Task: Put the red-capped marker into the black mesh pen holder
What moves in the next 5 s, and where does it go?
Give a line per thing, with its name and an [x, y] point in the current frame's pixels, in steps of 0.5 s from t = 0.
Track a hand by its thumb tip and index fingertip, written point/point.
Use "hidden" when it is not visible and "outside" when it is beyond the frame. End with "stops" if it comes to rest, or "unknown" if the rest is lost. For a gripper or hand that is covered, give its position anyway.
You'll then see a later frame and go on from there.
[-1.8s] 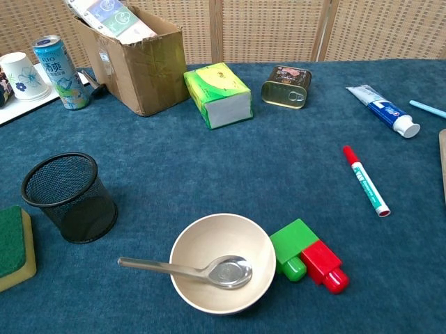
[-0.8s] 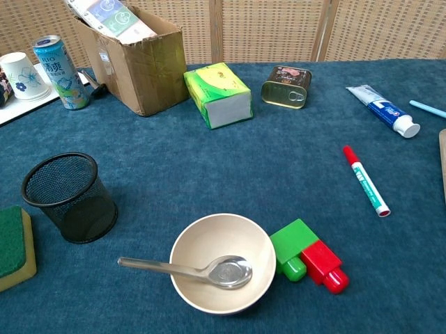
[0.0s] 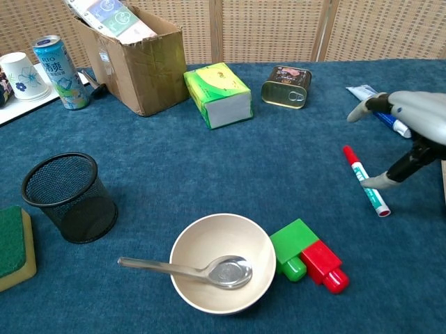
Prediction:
red-capped marker: [367, 181] [367, 181] [367, 181] [368, 179] [375, 179] [382, 179] [381, 180] [380, 181] [380, 178] [378, 160] [389, 124]
right robot hand: [362, 184]/[350, 120] [342, 202]/[327, 138] [352, 209]/[335, 146] [379, 208]/[362, 146] [393, 201]/[376, 143] [395, 196]/[379, 143] [377, 197]/[369, 157] [373, 197]/[372, 168] [375, 182]/[376, 170] [372, 164]/[374, 152] [384, 129]/[386, 116]

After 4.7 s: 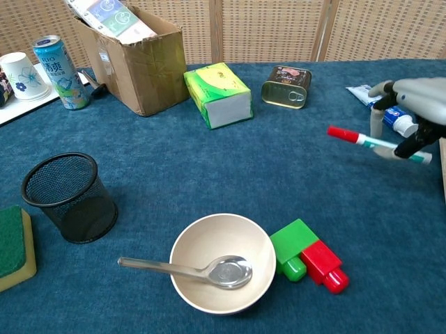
red-capped marker: [380, 145] [397, 106] [409, 87] [419, 81] [431, 75] [443, 69] [445, 54] [445, 48] [445, 58] [444, 80] [412, 101]
black mesh pen holder: [70, 197] [70, 197] [70, 197] [72, 196] [83, 187] [152, 143] [230, 146] [243, 159] stops
left robot hand: outside outside outside [39, 222]/[96, 142] [72, 205]/[116, 144] [147, 159]/[179, 98] [230, 159]/[255, 111] [237, 164]/[265, 98] [181, 125]/[220, 35] outside outside
right robot hand: [374, 149]/[376, 136] [393, 112]/[394, 98] [406, 93]/[408, 79] [417, 87]/[419, 74] [429, 81]/[431, 68] [441, 75]/[443, 62] outside outside outside outside [413, 108]/[412, 92]

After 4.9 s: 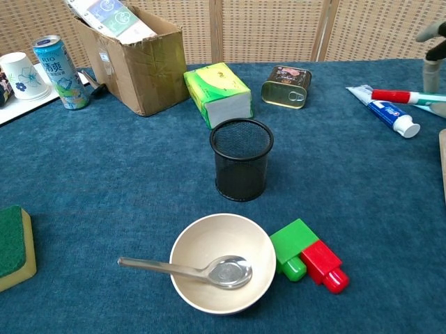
red-capped marker: [430, 100] [362, 102] [300, 106] [298, 99] [289, 109] [295, 102] [272, 126] [249, 151] stops
right robot hand: [431, 106]/[431, 92] [364, 111]/[360, 94] [303, 115]/[298, 99] [300, 108]/[295, 92] [292, 117]/[285, 101] [298, 108]/[288, 94] [279, 128]/[266, 114] [284, 127]/[245, 93] [322, 77]/[280, 35] outside outside

